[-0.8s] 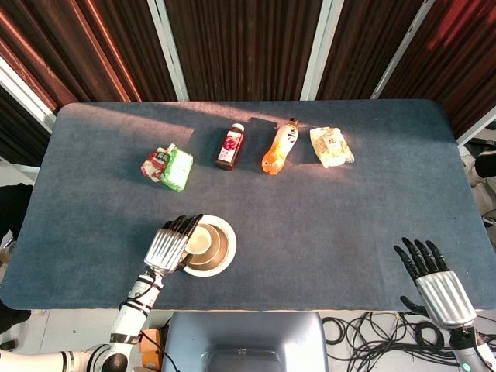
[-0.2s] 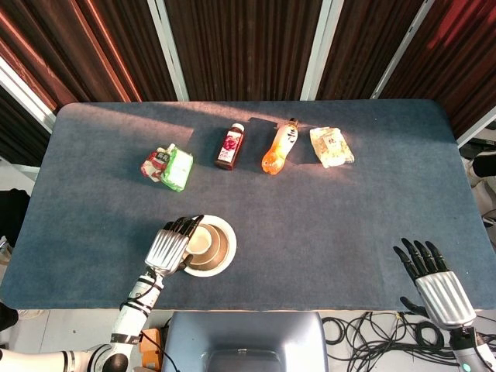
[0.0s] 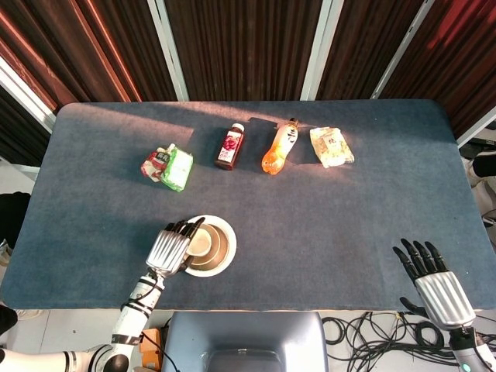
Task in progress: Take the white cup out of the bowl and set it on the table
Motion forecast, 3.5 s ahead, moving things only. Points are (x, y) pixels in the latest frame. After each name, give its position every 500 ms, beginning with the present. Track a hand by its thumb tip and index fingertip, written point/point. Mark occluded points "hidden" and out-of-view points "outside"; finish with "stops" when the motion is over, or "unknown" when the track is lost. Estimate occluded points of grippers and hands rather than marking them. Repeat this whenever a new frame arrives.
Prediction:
white cup: (198, 242) (185, 241) (160, 243) (121, 251) (117, 258) stops
left hand: (192, 257)/(205, 218) (181, 254)/(190, 220) (157, 254)/(162, 223) (120, 262)/(122, 230) (115, 268)/(118, 238) (110, 274)/(112, 240) (91, 284)/(90, 239) (74, 289)/(69, 241)
right hand: (401, 298)/(394, 247) (401, 298)/(394, 247) (400, 298)/(393, 247) (399, 298)/(392, 247) (399, 298)/(392, 247) (399, 297)/(392, 247) (403, 295)/(399, 244) (408, 292)/(408, 241)

